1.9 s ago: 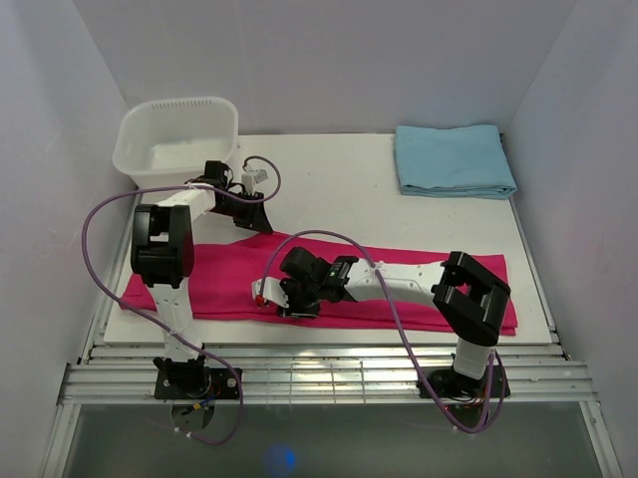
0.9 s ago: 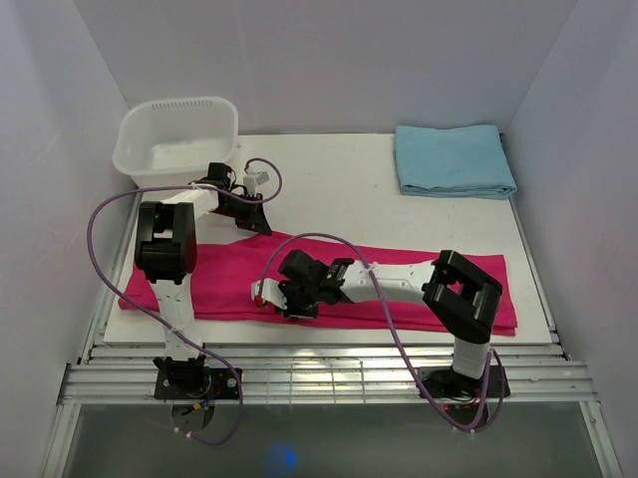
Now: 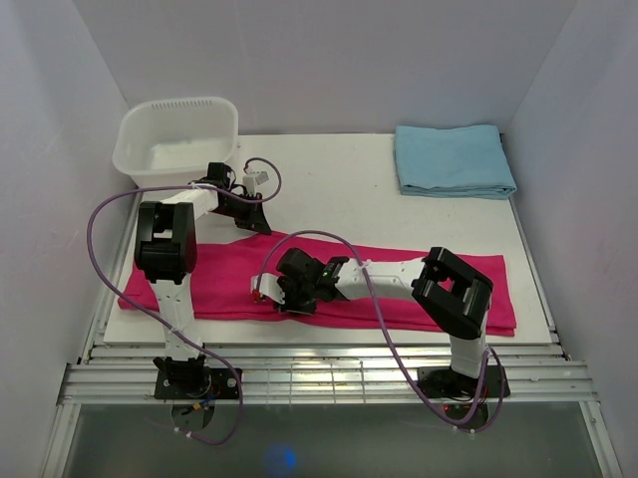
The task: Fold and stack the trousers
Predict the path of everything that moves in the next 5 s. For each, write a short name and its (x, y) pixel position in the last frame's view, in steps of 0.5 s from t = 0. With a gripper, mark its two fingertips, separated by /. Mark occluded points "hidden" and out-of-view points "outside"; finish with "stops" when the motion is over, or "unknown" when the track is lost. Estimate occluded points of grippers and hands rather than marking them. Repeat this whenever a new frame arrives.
pink trousers: (315, 285) (315, 285) (315, 285) (315, 285) (316, 283) (316, 280) (317, 278) (317, 278) (326, 274) (333, 272) (333, 272)
robot's left gripper: (271, 232)/(271, 232) (271, 232)/(271, 232) (271, 232)/(271, 232) (273, 232)/(273, 232) (272, 224)/(272, 224) (266, 220)/(274, 222) (177, 209)/(195, 212) (171, 270)/(187, 268) (133, 249)/(152, 246) (141, 288)/(155, 278) (176, 285)/(186, 277)
robot's right gripper: (293, 313)/(293, 311) (294, 318)/(294, 310) (293, 312)/(293, 311) (294, 310)/(294, 310) (294, 314)/(294, 314) (296, 322)/(297, 316) (362, 254)/(374, 236) (467, 289)/(479, 285) (479, 295)/(490, 291) (418, 243)/(428, 230) (316, 259)/(319, 244)

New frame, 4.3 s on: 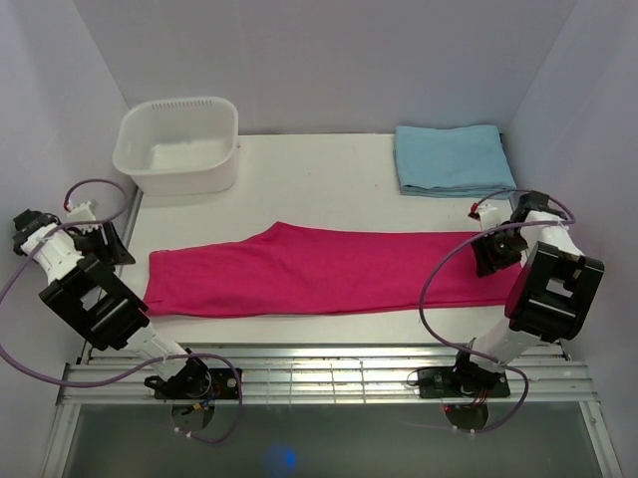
pink trousers: (333, 272) (333, 272) (333, 272) (333, 272) (333, 272) (333, 271) (331, 270) (329, 270) (329, 270) (329, 270) (318, 270)
robot's left gripper: (117, 266)/(135, 259) (159, 298)/(170, 287) (168, 276)/(181, 266) (146, 269)/(160, 261) (157, 275)/(166, 270) (160, 258)/(160, 258) (160, 251)/(160, 251) (150, 252)/(160, 249) (132, 215)/(157, 216) (162, 270)/(178, 261) (148, 272)/(166, 262)
robot's right gripper: (478, 275)/(490, 269) (356, 242)/(361, 227) (289, 263)/(290, 250) (320, 287)/(322, 276) (323, 285)/(325, 275) (323, 282)/(325, 275) (322, 281)/(323, 274) (320, 281)/(322, 272) (375, 245)/(389, 227) (450, 282)/(466, 278) (499, 280)/(514, 281)

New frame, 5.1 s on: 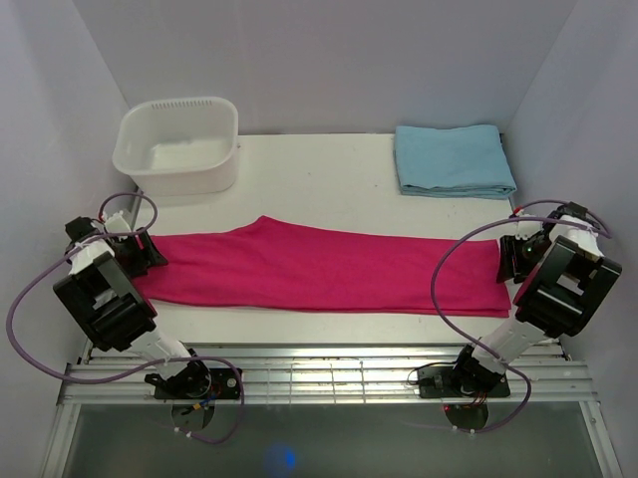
pink trousers: (315, 270) (311, 270) (326, 269) (308, 267) (286, 268) (281, 268) (278, 268) (275, 268) stops
robot's left gripper: (147, 271)/(166, 262) (145, 267)/(166, 258) (139, 255)/(164, 249) (157, 262)/(181, 259) (162, 269)/(185, 263) (167, 278)/(189, 272) (167, 279)/(190, 273) (166, 278)/(189, 273) (166, 277)/(190, 272) (167, 268)/(191, 263) (257, 241)/(268, 247)
robot's right gripper: (498, 281)/(514, 282) (491, 287)/(493, 288) (514, 277)/(514, 277) (431, 243)/(432, 243) (345, 257)/(345, 257) (317, 257)/(317, 257) (299, 259)/(299, 259) (288, 266)/(288, 267) (279, 262)/(279, 262) (271, 261)/(282, 267) (341, 270)/(346, 270)

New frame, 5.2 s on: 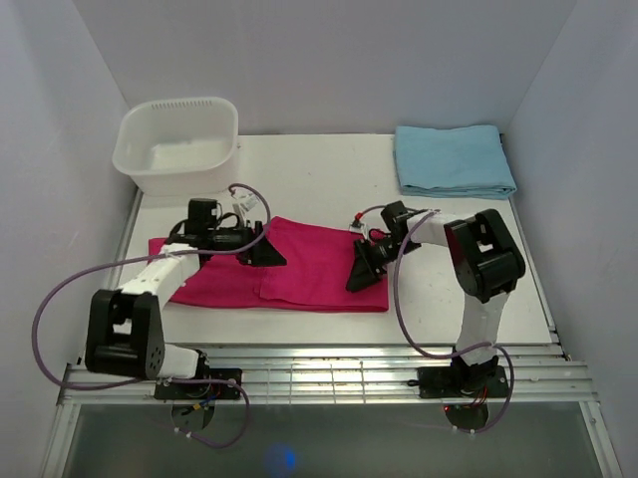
pink trousers: (271, 268) (286, 264) (288, 262) (291, 261) (295, 259) (295, 259) (324, 254) (348, 249) (336, 250) (324, 252) (318, 254)
robot's left gripper: (276, 258)/(285, 260) (282, 256)/(293, 251) (253, 218)/(268, 217) (232, 239)/(248, 233) (171, 271)/(189, 259) (163, 290)/(181, 278) (170, 286)/(186, 278) (217, 270)/(232, 265) (247, 267)/(253, 264) (256, 265)/(256, 265) (257, 264)/(257, 264)
robot's right gripper: (346, 287)/(351, 289) (377, 281)/(385, 285) (404, 269)/(410, 271) (405, 295)/(410, 297) (415, 248)/(430, 249) (396, 246)/(408, 246) (417, 247)/(417, 247) (445, 218)/(445, 218) (377, 213)/(377, 213) (314, 229)/(314, 229) (280, 242)/(280, 242)

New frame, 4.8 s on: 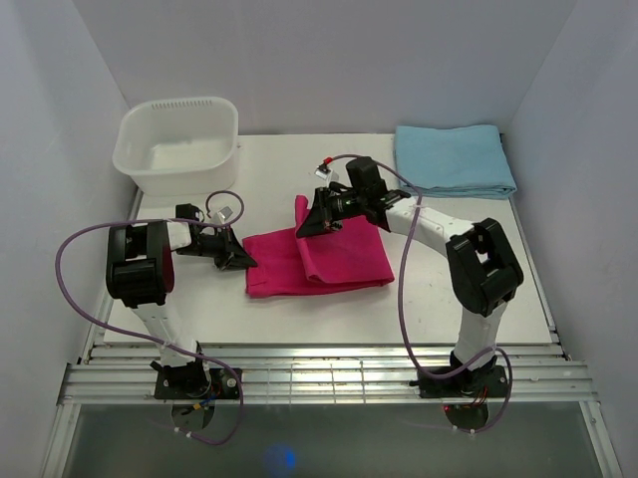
pink trousers: (321, 253) (315, 255) (313, 255) (311, 254) (311, 254) (310, 254) (308, 254) (304, 256) stops
robot's left gripper: (256, 264)/(256, 264) (257, 264)/(257, 264) (257, 265)/(257, 265) (259, 266)/(259, 266) (259, 266)/(259, 266) (259, 266)/(259, 266) (228, 265)/(237, 257) (221, 236)/(229, 235) (265, 286)/(269, 282) (254, 255)/(258, 251) (257, 243)/(259, 238)
robot's right gripper: (296, 235)/(296, 235) (272, 249)/(272, 249) (260, 253)/(260, 253) (252, 251)/(252, 251) (249, 256)/(249, 256) (248, 259)/(248, 259) (240, 254)/(246, 257) (272, 236)/(279, 235) (323, 283)/(330, 290) (327, 240)/(332, 245) (325, 214)/(329, 221)

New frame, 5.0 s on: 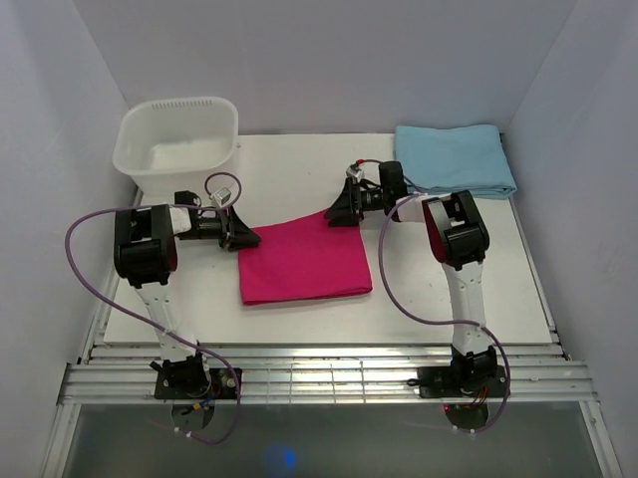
pink trousers: (305, 259) (302, 244) (301, 244) (301, 244) (301, 242) (302, 240) (312, 234) (316, 232) (321, 220) (336, 185) (374, 151)
robot's left gripper: (258, 244)/(260, 239) (240, 217)/(248, 214) (291, 225)/(303, 244) (321, 257)/(328, 281) (329, 259)/(337, 283) (325, 262)/(327, 266) (339, 254)/(341, 257) (345, 251)/(346, 254) (342, 248)/(346, 253) (294, 236)/(306, 248) (286, 241)/(299, 252)
robot's right gripper: (324, 216)/(329, 224) (345, 195)/(352, 203) (367, 268)/(377, 276) (358, 274)/(358, 274) (355, 257)/(356, 257) (355, 249)/(363, 260) (356, 245)/(365, 263) (343, 229)/(351, 246) (343, 229)/(347, 236) (360, 175)/(366, 176) (391, 138)/(398, 137)

